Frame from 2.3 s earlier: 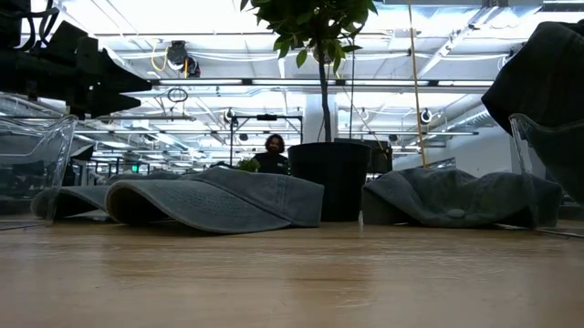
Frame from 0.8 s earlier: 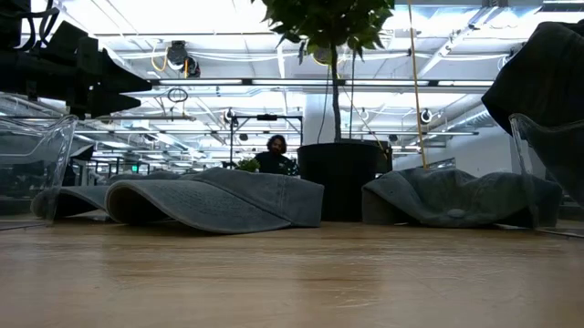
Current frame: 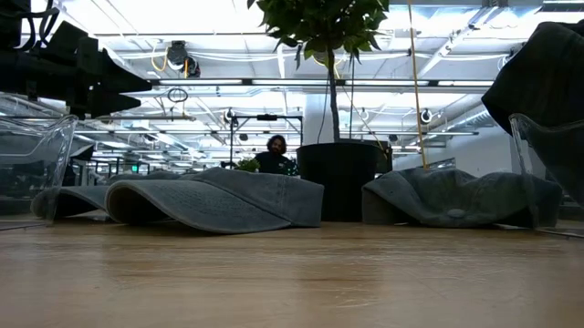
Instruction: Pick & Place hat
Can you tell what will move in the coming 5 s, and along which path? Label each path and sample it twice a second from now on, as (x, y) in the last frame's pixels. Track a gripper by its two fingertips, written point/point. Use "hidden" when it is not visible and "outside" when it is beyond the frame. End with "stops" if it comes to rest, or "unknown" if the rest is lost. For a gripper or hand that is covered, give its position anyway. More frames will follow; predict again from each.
robot's left gripper: (143, 103)/(152, 86) (143, 103)/(152, 86) (143, 103)/(152, 86) (143, 103)/(152, 86) (143, 103)/(152, 86) (143, 103)/(152, 86) (143, 100)/(152, 81) (153, 31)/outside outside outside outside

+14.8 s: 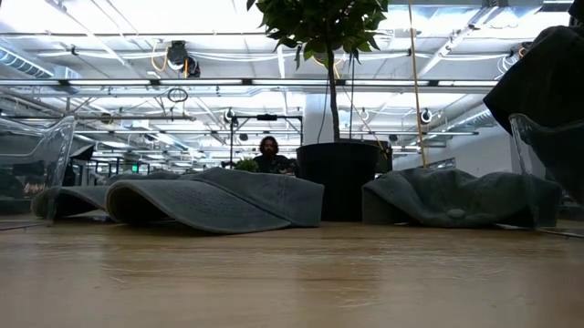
robot's left gripper: outside outside outside (125, 1)/outside (119, 55)/(136, 46) (108, 115)/(128, 105) (107, 156)/(127, 144) (102, 187)/(122, 175) (109, 194)/(127, 181) (120, 197)/(137, 184) (141, 197)/(143, 195)

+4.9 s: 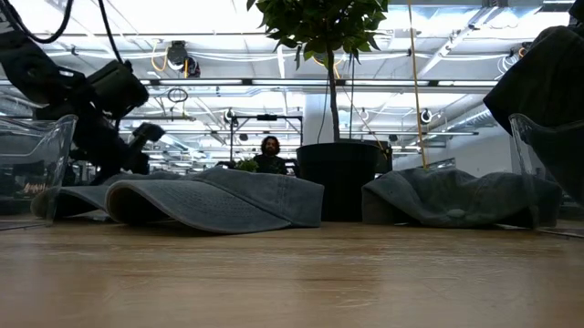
gray baseball cap: hidden hidden (211, 146) (215, 84) hidden hidden hidden hidden hidden hidden hidden
robot's left gripper: (141, 197)/(143, 195) (163, 167)/(163, 166) (177, 129)/(178, 128) (171, 55)/(171, 54) outside outside outside outside outside outside outside

